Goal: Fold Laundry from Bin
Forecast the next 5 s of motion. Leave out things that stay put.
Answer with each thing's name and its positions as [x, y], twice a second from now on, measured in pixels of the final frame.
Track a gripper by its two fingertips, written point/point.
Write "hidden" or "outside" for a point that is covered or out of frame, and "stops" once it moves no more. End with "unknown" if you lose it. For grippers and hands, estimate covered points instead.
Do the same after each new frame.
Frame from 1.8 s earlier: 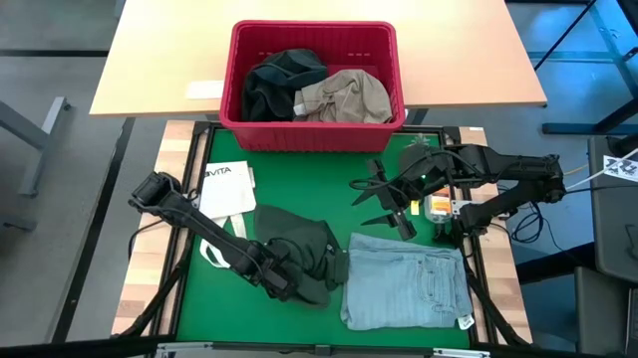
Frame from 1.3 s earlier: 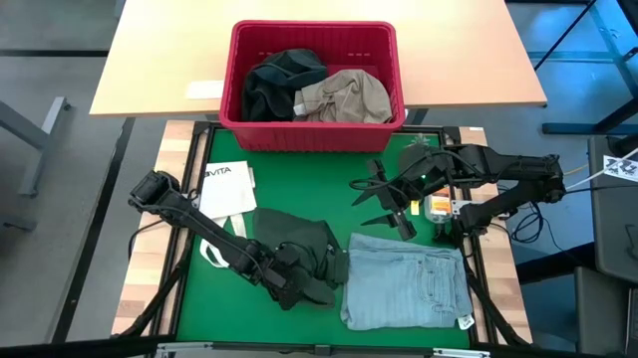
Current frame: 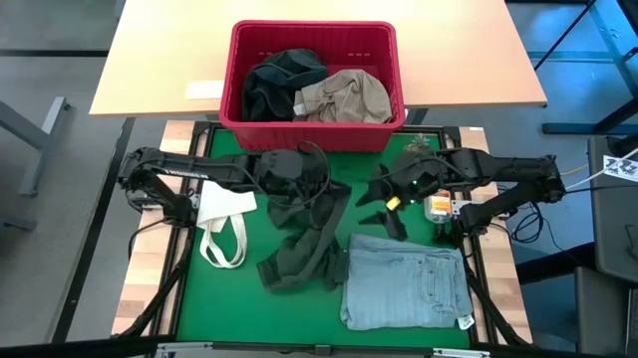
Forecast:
dark green shorts: [307, 239] [307, 242] [306, 249] [306, 253] [306, 254] [326, 234] [347, 215] [367, 196] [364, 197] stops
left gripper: [328, 191]/[326, 195] [327, 194]/[325, 198] [325, 207]/[323, 211] [325, 212]/[323, 216] [325, 213]/[323, 217] [320, 207]/[318, 215] [314, 202]/[314, 213] [309, 197]/[309, 211] [322, 223]/[318, 247] [331, 241]/[325, 266] [335, 248]/[328, 267]
right gripper: [356, 206]/[358, 223] [354, 197]/[355, 216] [349, 203]/[354, 223] [342, 215]/[347, 234] [340, 223]/[342, 227] [362, 189]/[363, 193] [383, 156]/[384, 160] [405, 122]/[405, 126] stops

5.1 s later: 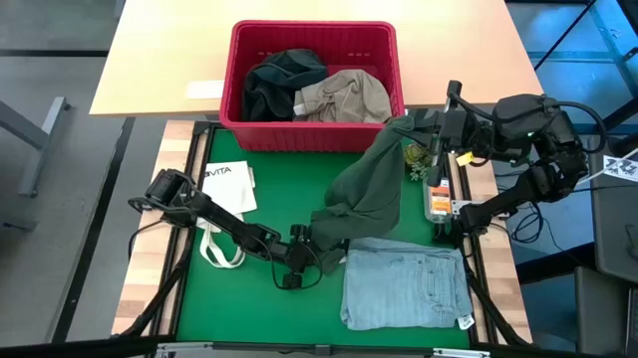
dark green shorts: [362, 198] [357, 199] [340, 201] [322, 216] [318, 220] [319, 213] [320, 199] [321, 199] [324, 205] [327, 213] [328, 216]
left gripper: [336, 249]/[329, 266] [326, 248]/[325, 252] [291, 220]/[290, 224] [273, 198]/[272, 202] [270, 195]/[270, 199] [277, 179]/[277, 183] [285, 152]/[286, 156] [285, 154]/[286, 158] [296, 169]/[296, 173] [313, 186]/[313, 190] [318, 192]/[318, 196]
right gripper: [401, 124]/[401, 128] [394, 127]/[393, 131] [389, 133]/[389, 137] [365, 171]/[368, 174] [349, 189]/[353, 192] [343, 193]/[351, 199] [340, 194]/[353, 208] [343, 213]/[351, 234] [336, 219]/[338, 241] [318, 203]/[315, 224] [310, 197]/[304, 217]

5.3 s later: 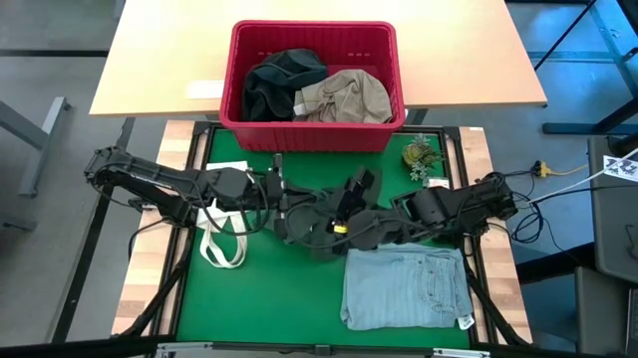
dark green shorts: [327, 216] [327, 217] [329, 218] [347, 231] [368, 248] [377, 257] [377, 259] [375, 257] [366, 237] [357, 218] [342, 201]
left gripper: [318, 194]/[318, 198] [318, 202]/[318, 206] [316, 199]/[316, 211] [318, 194]/[318, 206] [331, 195]/[329, 212] [343, 202]/[340, 220] [349, 204]/[346, 218] [350, 203]/[348, 213] [330, 190]/[329, 198] [309, 177]/[309, 182] [284, 161]/[284, 165]
right gripper: [310, 195]/[303, 214] [308, 203]/[306, 208] [314, 208]/[313, 212] [371, 231]/[372, 235] [421, 265]/[424, 268] [440, 289]/[443, 292] [442, 294]/[445, 297] [443, 292]/[446, 295] [436, 262]/[438, 266] [429, 232]/[430, 236] [417, 206]/[418, 210]

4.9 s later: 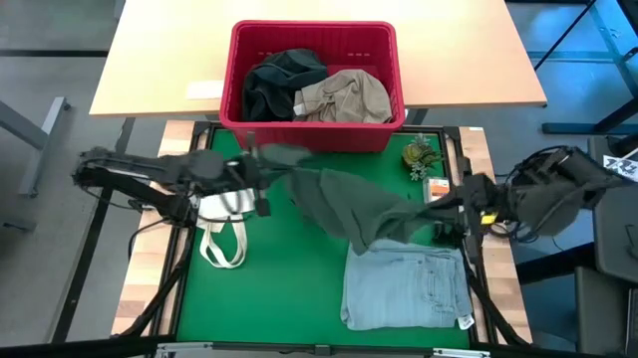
dark green shorts: [350, 203] [311, 195] [293, 196] [306, 210] [315, 222] stops
left gripper: [293, 166]/[294, 170] [245, 142]/[246, 146] [218, 138]/[219, 142] [235, 170]/[235, 176] [273, 208]/[271, 222] [298, 219]/[295, 239] [313, 215]/[309, 239] [325, 232]/[320, 253] [338, 249]/[332, 268] [341, 253]/[336, 271] [341, 255]/[339, 263]
right gripper: [424, 208]/[424, 212] [393, 201]/[393, 205] [375, 202]/[376, 206] [379, 210]/[381, 214] [388, 208]/[391, 212] [388, 206]/[392, 209] [384, 204]/[388, 207] stops

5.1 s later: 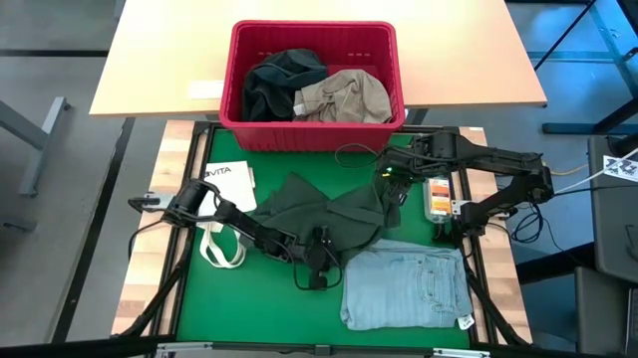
dark green shorts: [320, 221] [324, 224] [328, 229] [335, 245] [335, 247] [336, 247] [337, 248] [341, 244] stops
left gripper: [341, 256]/[339, 261] [352, 261]/[351, 266] [367, 271]/[366, 274] [396, 295]/[395, 299] [403, 297]/[402, 301] [399, 283]/[397, 292] [395, 266]/[392, 282] [363, 259]/[358, 279] [322, 270]/[309, 288] [302, 276]/[284, 293] [290, 273]/[272, 290]
right gripper: [383, 202]/[387, 205] [383, 201]/[387, 204] [383, 201]/[387, 204] [383, 201]/[387, 204] [384, 201]/[388, 204] [387, 198]/[391, 201] [391, 194]/[395, 197] [402, 183]/[406, 185] [397, 197]/[410, 204] [398, 224]/[409, 242] [396, 249]/[406, 269]

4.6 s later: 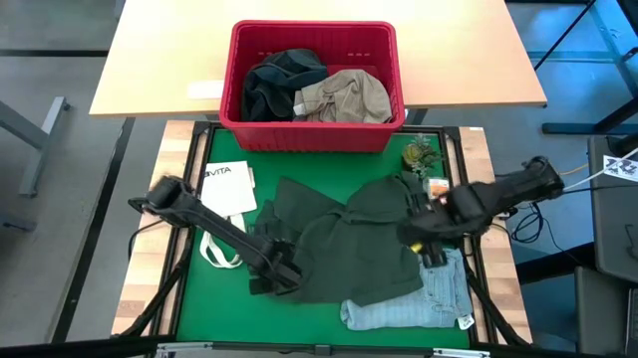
left gripper: [298, 277]/[279, 294] [288, 272]/[270, 289] [279, 269]/[263, 286] [279, 273]/[265, 286] [269, 284]/[265, 288] [256, 298]/[252, 301] [253, 294]/[248, 300] [268, 263]/[259, 275] [278, 244]/[266, 259] [279, 241]/[268, 255] [280, 238]/[271, 251]
right gripper: [398, 230]/[409, 250] [395, 253]/[406, 274] [392, 273]/[403, 294] [391, 279]/[401, 294] [395, 286]/[398, 290] stops

